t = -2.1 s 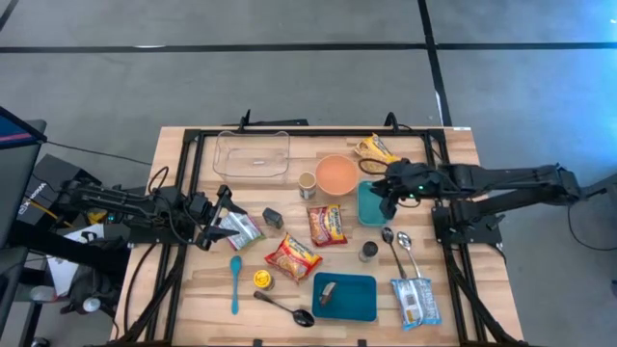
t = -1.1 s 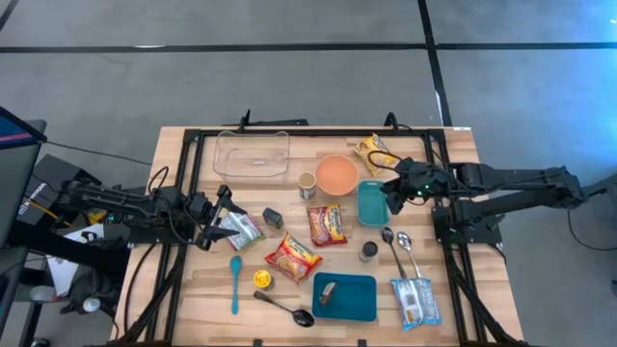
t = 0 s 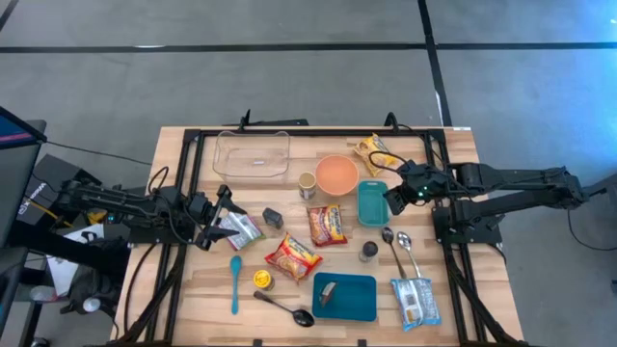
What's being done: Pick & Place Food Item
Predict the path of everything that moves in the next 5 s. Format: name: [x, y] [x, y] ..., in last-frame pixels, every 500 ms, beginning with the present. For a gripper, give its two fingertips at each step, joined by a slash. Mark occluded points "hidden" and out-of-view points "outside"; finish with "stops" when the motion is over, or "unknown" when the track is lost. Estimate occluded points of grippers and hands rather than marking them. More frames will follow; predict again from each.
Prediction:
robot's right gripper: [384, 196]/[387, 193] [387, 210]/[391, 208] [390, 200]/[394, 197] [381, 181]/[385, 179] [380, 159]/[384, 158] [381, 147]/[385, 147] [381, 151]/[385, 151] [388, 155]/[392, 155] [389, 159]/[393, 159] [394, 159]/[397, 160] [394, 163]/[399, 164]

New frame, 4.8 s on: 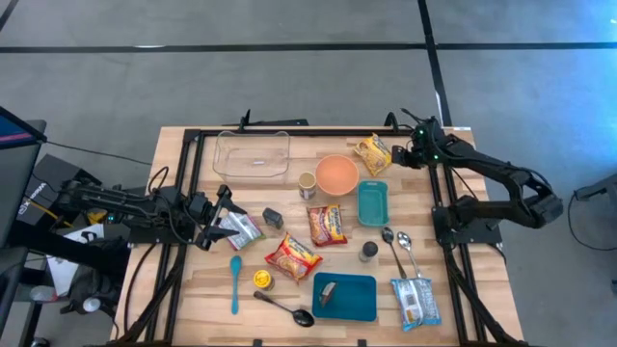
robot's right gripper: [395, 162]/[398, 162] [392, 162]/[400, 164] [385, 161]/[393, 164] [388, 162]/[395, 165] [387, 159]/[393, 162] [387, 157]/[393, 160] [390, 157]/[396, 161] [390, 157]/[397, 161] [386, 163]/[392, 164] [381, 152]/[388, 149] [389, 159]/[394, 154]

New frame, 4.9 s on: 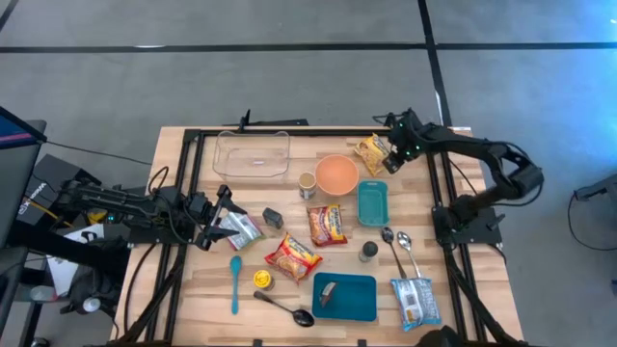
robot's right gripper: [390, 160]/[395, 155] [385, 161]/[390, 155] [386, 159]/[391, 154] [390, 158]/[395, 154] [385, 159]/[390, 154] [386, 159]/[390, 156] [383, 161]/[386, 158] [379, 161]/[385, 156] [379, 163]/[383, 160] [381, 157]/[381, 157] [381, 147]/[381, 147]

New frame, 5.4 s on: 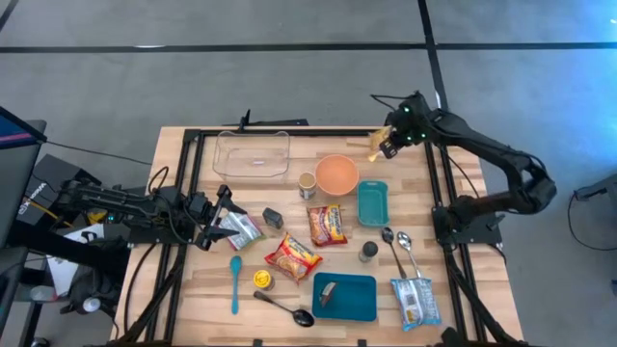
yellow ramen packet: [382, 141] [379, 137] [373, 134] [359, 133] [351, 133] [345, 134] [333, 142] [325, 147] [323, 150] [322, 151] [316, 156]
robot's left gripper: [247, 214]/[240, 232] [247, 214]/[240, 232] [247, 214]/[240, 232] [247, 214]/[240, 232] [247, 214]/[240, 232] [247, 214]/[240, 232] [247, 214]/[240, 232] [247, 214]/[240, 232] [247, 214]/[240, 232] [247, 214]/[240, 232] [220, 195]/[211, 216]
robot's right gripper: [388, 140]/[388, 140] [391, 138]/[391, 138] [379, 133]/[379, 133] [367, 133]/[367, 133] [358, 129]/[358, 129] [357, 126]/[357, 126] [347, 134]/[347, 134] [333, 143]/[333, 143] [332, 146]/[332, 146] [331, 147]/[331, 147] [327, 153]/[327, 153]

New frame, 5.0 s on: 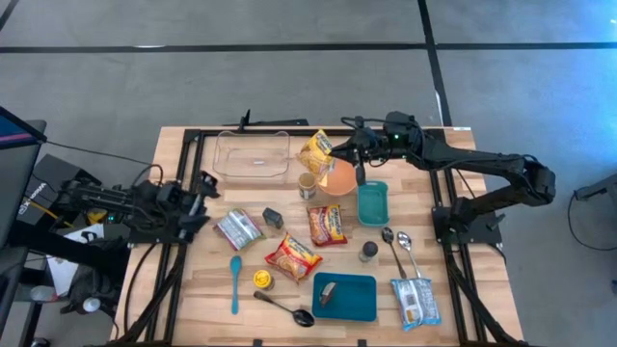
yellow ramen packet: [316, 156] [315, 161] [314, 167] [311, 170] [308, 173] [305, 171] [301, 171] [300, 171] [300, 171] [301, 171] [300, 165]
robot's left gripper: [220, 195]/[211, 216] [226, 156]/[229, 170] [259, 159]/[262, 168] [276, 161]/[276, 171] [284, 164]/[283, 174] [284, 167]/[282, 177] [284, 168]/[283, 177] [284, 170]/[283, 175] [284, 171]/[283, 174] [283, 172]/[283, 172] [282, 166]/[282, 166]
robot's right gripper: [327, 153]/[327, 153] [326, 157]/[326, 157] [325, 164]/[325, 164] [324, 170]/[324, 170] [318, 169]/[318, 169] [317, 168]/[317, 167] [307, 167]/[307, 167] [307, 166]/[307, 166] [307, 166]/[307, 166] [307, 166]/[307, 165] [311, 164]/[310, 156]

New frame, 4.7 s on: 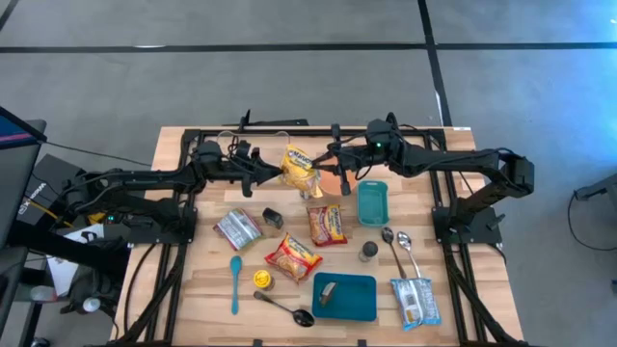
yellow ramen packet: [301, 171] [299, 161] [281, 150] [260, 139] [246, 136] [239, 142] [235, 148] [229, 152] stops
robot's left gripper: [283, 172]/[283, 172] [281, 162]/[281, 162] [276, 149]/[276, 149] [258, 134]/[258, 134] [243, 132]/[243, 132] [238, 140]/[238, 140] [231, 143]/[231, 143] [226, 148]/[226, 148] [224, 149]/[224, 149] [223, 148]/[225, 149] [218, 143]/[224, 146]
robot's right gripper: [307, 166]/[307, 164] [315, 161]/[314, 151] [325, 157]/[324, 146] [327, 159]/[326, 151] [327, 160]/[327, 152] [328, 161]/[327, 154] stops

